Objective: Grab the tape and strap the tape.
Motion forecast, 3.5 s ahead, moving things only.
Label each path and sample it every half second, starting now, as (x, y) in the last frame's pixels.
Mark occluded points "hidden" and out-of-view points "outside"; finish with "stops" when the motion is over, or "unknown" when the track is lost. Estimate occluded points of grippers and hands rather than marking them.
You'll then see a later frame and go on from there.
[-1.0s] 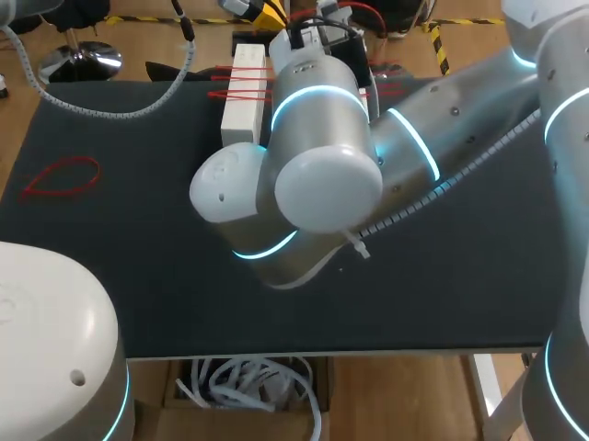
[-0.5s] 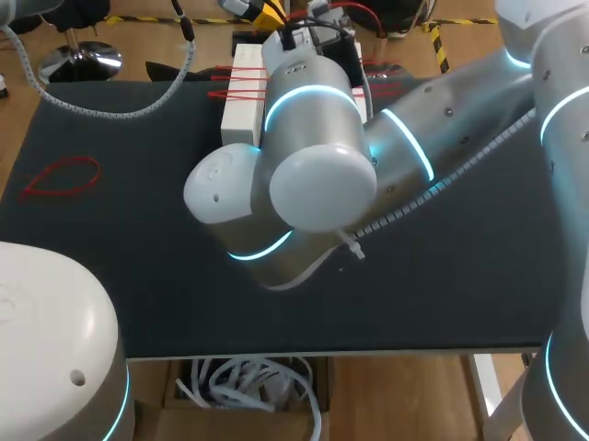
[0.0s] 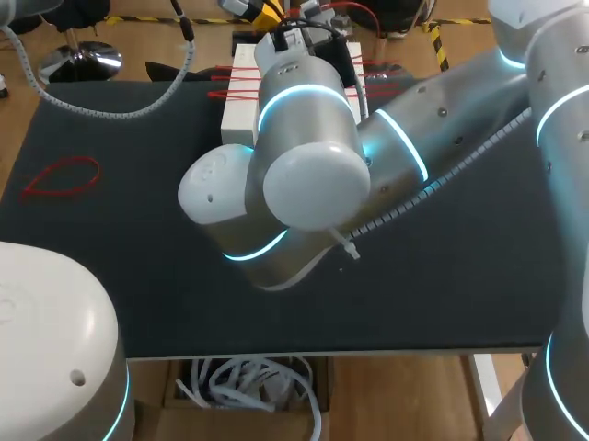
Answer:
robot's right gripper: (314, 12) (313, 12) (316, 17) (313, 16) (314, 13) (310, 8) outside outside

